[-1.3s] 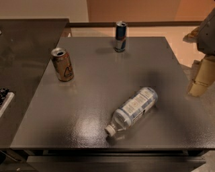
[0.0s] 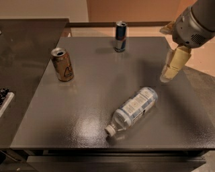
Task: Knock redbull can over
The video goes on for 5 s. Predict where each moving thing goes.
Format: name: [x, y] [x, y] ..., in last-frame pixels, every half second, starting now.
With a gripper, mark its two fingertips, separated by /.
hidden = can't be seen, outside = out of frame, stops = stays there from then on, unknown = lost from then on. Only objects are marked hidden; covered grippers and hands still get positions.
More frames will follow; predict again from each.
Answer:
robot gripper: [164, 80]/[161, 31] [154, 73]/[155, 29] [145, 65]/[149, 26] [137, 60]/[144, 24] [132, 57]/[139, 24] [127, 55]/[135, 24] [124, 51]/[133, 23] [121, 47]/[130, 22] [118, 45]/[127, 23] [117, 43]/[125, 25] [117, 39]/[123, 27]

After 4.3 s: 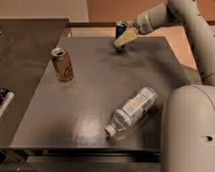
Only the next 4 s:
blue and silver Red Bull can: [121, 37] [121, 36] [121, 35] [125, 32] [132, 34] [138, 36] [140, 40] [140, 45] [140, 49]
robot gripper: [116, 44]/[125, 24] [117, 40]/[124, 26] [118, 36]/[122, 28] [122, 35]/[125, 26] [129, 37]/[131, 28] [135, 39]/[136, 31] [137, 44]/[139, 35] [139, 48]/[139, 39] [140, 53]/[140, 44]

